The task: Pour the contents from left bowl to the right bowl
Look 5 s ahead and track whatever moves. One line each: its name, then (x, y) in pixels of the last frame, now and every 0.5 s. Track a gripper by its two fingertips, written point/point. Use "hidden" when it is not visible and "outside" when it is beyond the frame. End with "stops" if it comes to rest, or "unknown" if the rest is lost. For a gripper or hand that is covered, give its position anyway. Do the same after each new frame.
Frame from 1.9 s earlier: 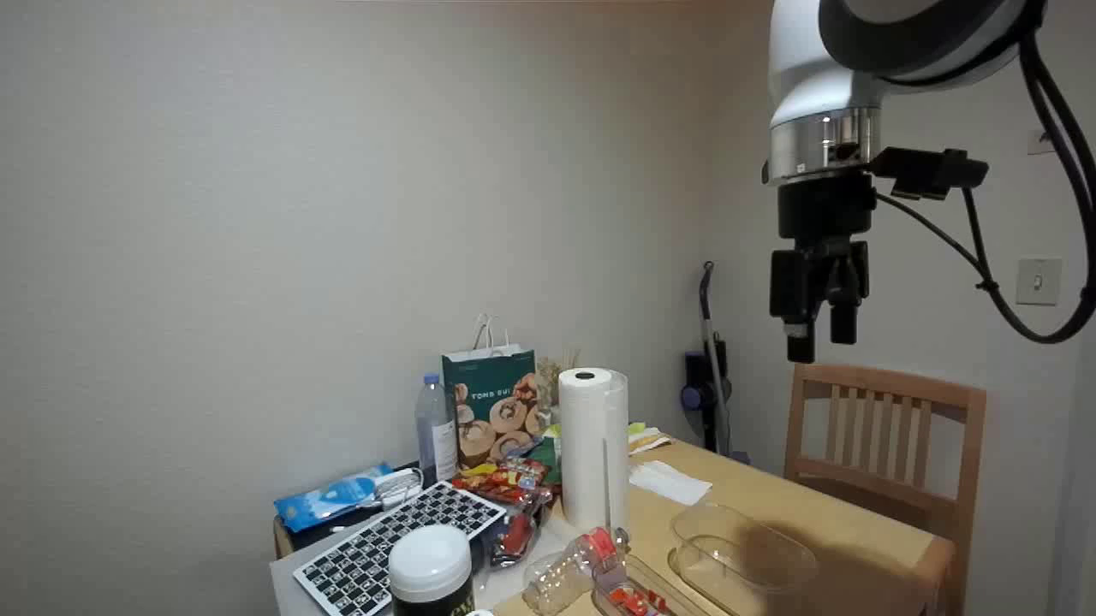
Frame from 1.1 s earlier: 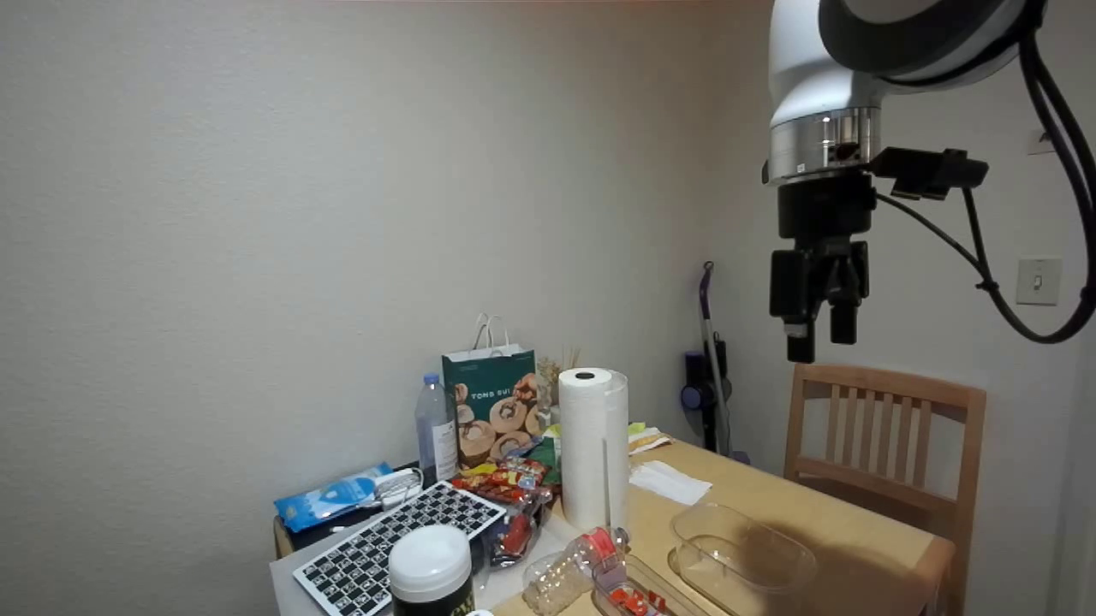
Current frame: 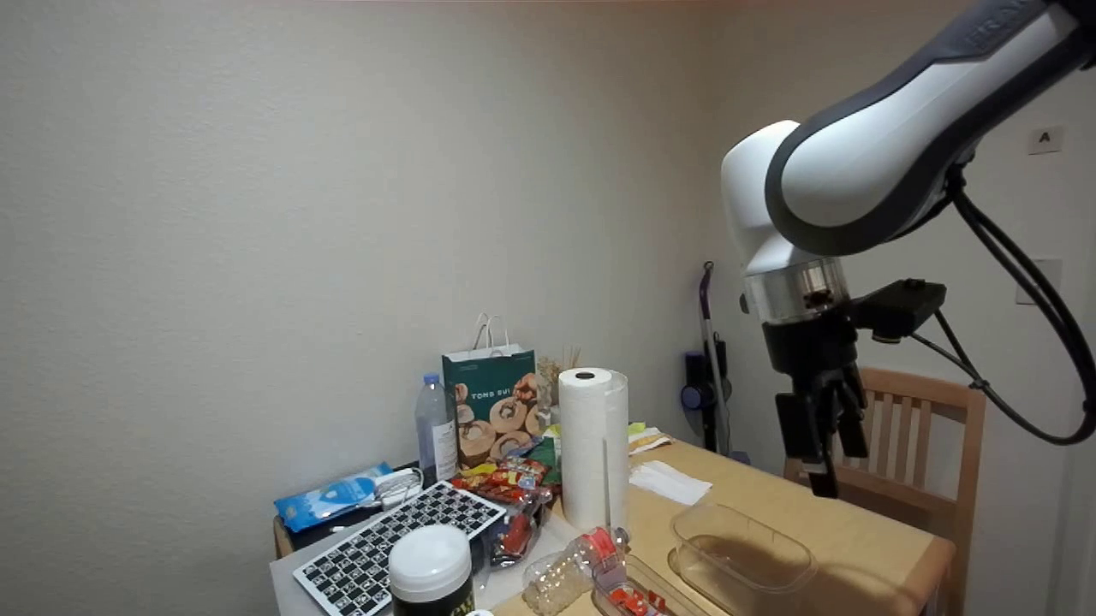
shallow clear plastic container: (658, 611) (658, 611) (658, 611) (658, 611) (658, 611) (658, 611) (658, 611) (654, 611) (647, 611) (664, 568) (680, 525)
red snack pieces: (647, 609) (647, 609) (647, 609) (647, 609) (647, 609) (647, 609) (647, 609) (642, 610) (634, 611) (657, 570) (681, 528)
gripper: (857, 456)/(829, 494) (858, 508)/(828, 552) (850, 568)/outside (828, 569)/outside (762, 588)/outside (762, 594)/outside outside outside outside (704, 614)/outside (738, 537)/(735, 541)

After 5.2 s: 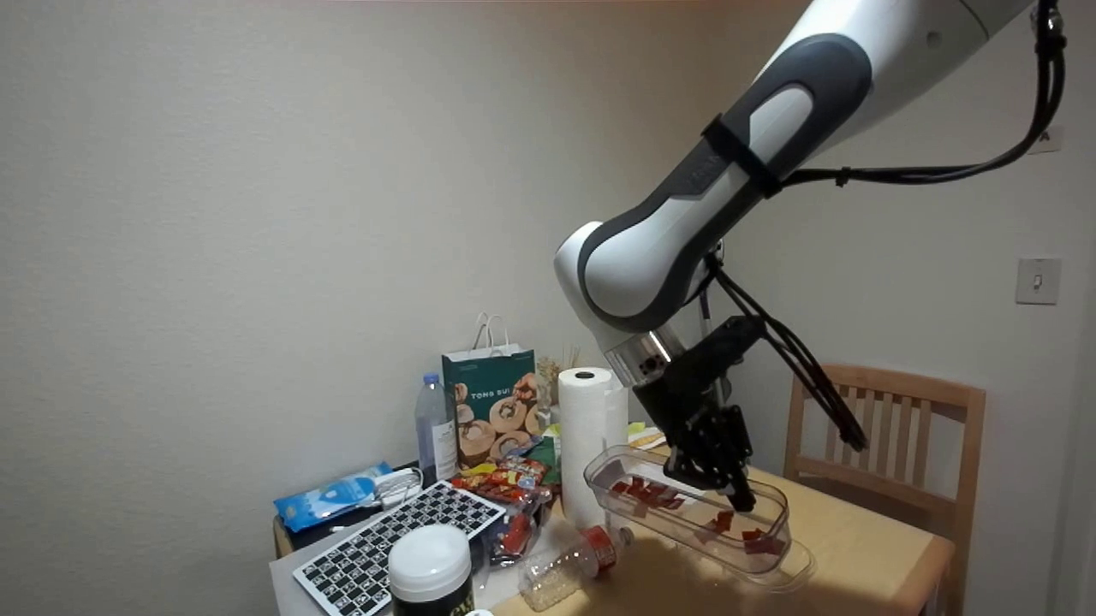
shallow clear plastic container: (687, 508) (690, 511) (720, 499) (777, 488) (790, 488) (757, 488) (732, 471) (722, 452) (719, 442) (717, 431) (719, 419)
red snack pieces: (690, 512) (694, 516) (722, 505) (779, 492) (791, 495) (759, 499) (736, 496) (729, 489) (730, 480) (732, 472) (736, 468)
gripper: (750, 504)/(747, 508) (751, 515)/(748, 519) (768, 500)/(764, 503) (849, 485)/(845, 488) (855, 489)/(851, 492) (805, 493)/(802, 496) (770, 487)/(767, 489) (761, 450)/(757, 451) (768, 445)/(764, 447) (756, 435)/(752, 436) (758, 440)/(755, 442)

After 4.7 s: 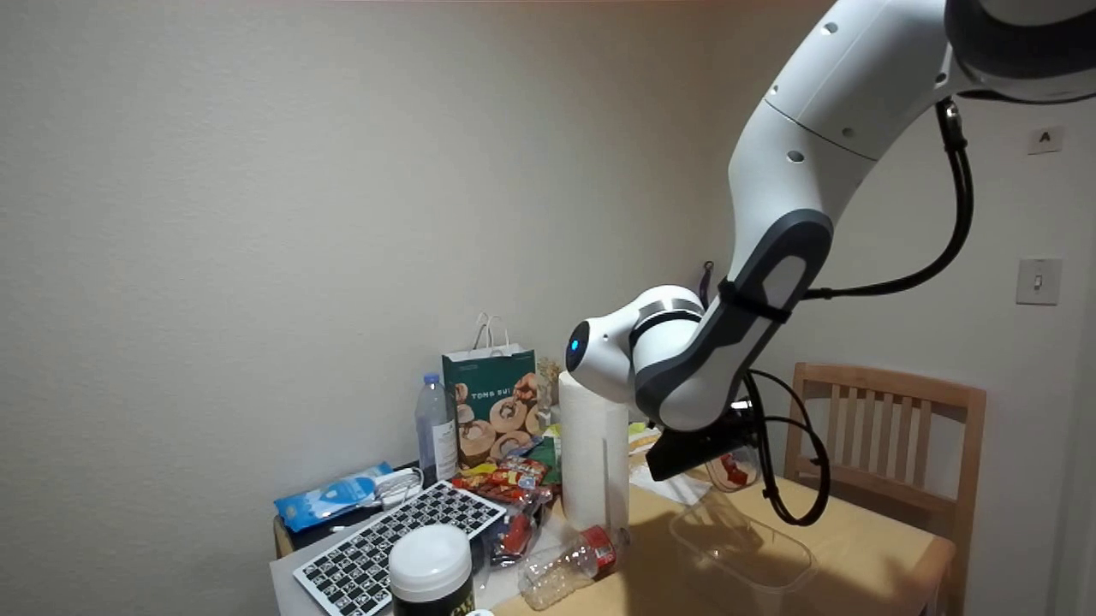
shallow clear plastic container: (716, 428) (721, 415) (720, 400) (712, 394) (722, 407) (718, 416) (704, 423) (687, 443) (666, 494) (659, 544) (661, 571)
red snack pieces: (733, 469) (738, 467) (741, 461) (733, 544) (729, 593) stops
gripper: (757, 439)/(754, 440) (759, 434)/(756, 435) (761, 413)/(758, 415) (762, 398)/(759, 400) (778, 407)/(775, 409) (758, 417)/(756, 420) (739, 420)/(736, 423) (736, 429)/(733, 433) (709, 497)/(706, 500) (715, 534)/(712, 538) (726, 573)/(722, 578)

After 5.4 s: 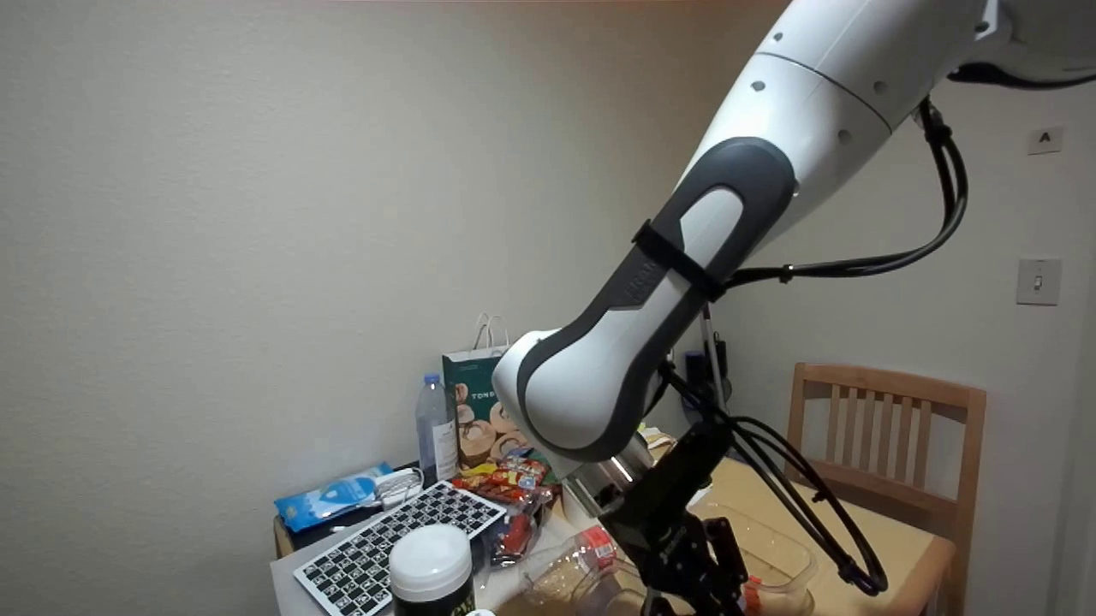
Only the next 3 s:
gripper: outside outside outside outside outside outside (715, 604)/outside

